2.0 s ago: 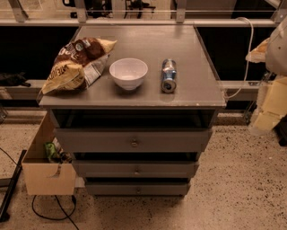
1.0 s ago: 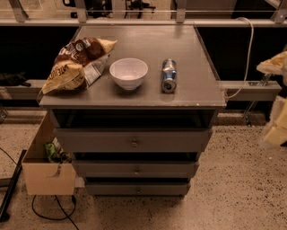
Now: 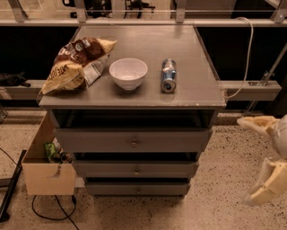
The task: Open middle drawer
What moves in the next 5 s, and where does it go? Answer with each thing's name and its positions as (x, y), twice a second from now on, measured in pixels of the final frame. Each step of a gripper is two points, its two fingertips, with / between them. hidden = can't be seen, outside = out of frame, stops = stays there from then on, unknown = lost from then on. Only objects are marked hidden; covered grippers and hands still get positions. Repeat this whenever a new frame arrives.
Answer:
robot gripper: (238, 121)/(245, 201) (209, 132)/(208, 206) (206, 136)/(203, 209) (195, 147)/(188, 218) (190, 150)/(182, 215) (194, 149)/(185, 208) (195, 152)/(186, 206) (191, 152)/(182, 206) (189, 154)/(182, 206) (188, 155)/(183, 206) (184, 155)/(180, 205)

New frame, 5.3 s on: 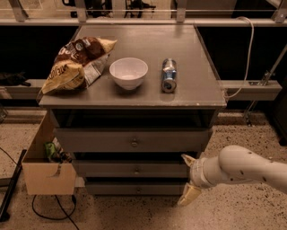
robot gripper: (182, 155)/(178, 204) (176, 157)/(173, 205) (172, 156)/(169, 202) (170, 154)/(166, 198) (168, 152)/(162, 194) (171, 152)/(163, 193) (173, 155)/(162, 195) (173, 154)/(162, 193) (174, 153)/(161, 190) (174, 152)/(161, 187) (173, 151)/(160, 181)

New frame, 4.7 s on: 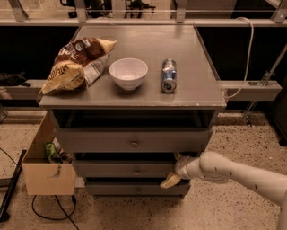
robot gripper: (174, 151)/(161, 186) (171, 153)/(161, 178) (168, 156)/(162, 173) (166, 159)/(162, 172) (166, 159)/(162, 172) (166, 159)/(162, 172) (166, 160)/(162, 173) (168, 163)/(166, 171) (168, 163)/(166, 171) (170, 161)/(165, 179) (173, 158)/(164, 184)

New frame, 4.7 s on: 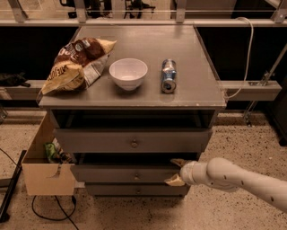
robot gripper: (171, 160)/(165, 181) (174, 156)/(164, 186) (177, 152)/(164, 191) (174, 154)/(163, 186) (171, 161)/(165, 179) (176, 175)/(175, 184) (194, 202)/(194, 208) (191, 196)/(192, 201) (178, 182)/(176, 191) (178, 168)/(172, 203) (176, 161)/(168, 204)

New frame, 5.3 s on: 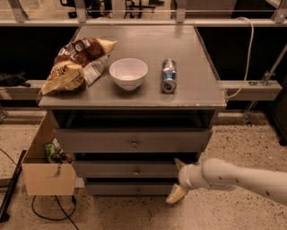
robot gripper: (175, 159)/(167, 201) (174, 156)/(166, 198) (174, 154)/(166, 194) (173, 153)/(165, 192) (173, 153)/(164, 189) (171, 153)/(163, 186) (169, 152)/(162, 183) (169, 153)/(163, 181) (166, 153)/(162, 174) (166, 156)/(163, 175) (166, 158)/(163, 176)

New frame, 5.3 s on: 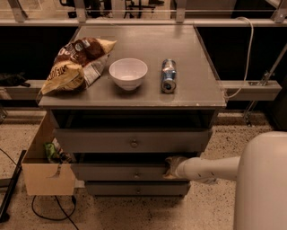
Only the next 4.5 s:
gray drawer with round knob: (136, 171) (136, 172) (136, 172) (136, 173) (136, 174) (136, 174) (136, 172) (136, 172) (135, 174) (135, 177)
robot gripper: (165, 159)/(163, 177) (166, 160)/(163, 178) (166, 161)/(164, 179) (166, 162)/(164, 180) (166, 163)/(164, 181) (166, 162)/(164, 180) (168, 156)/(165, 177) (167, 160)/(165, 177) (168, 163)/(165, 180) (168, 166)/(166, 183)

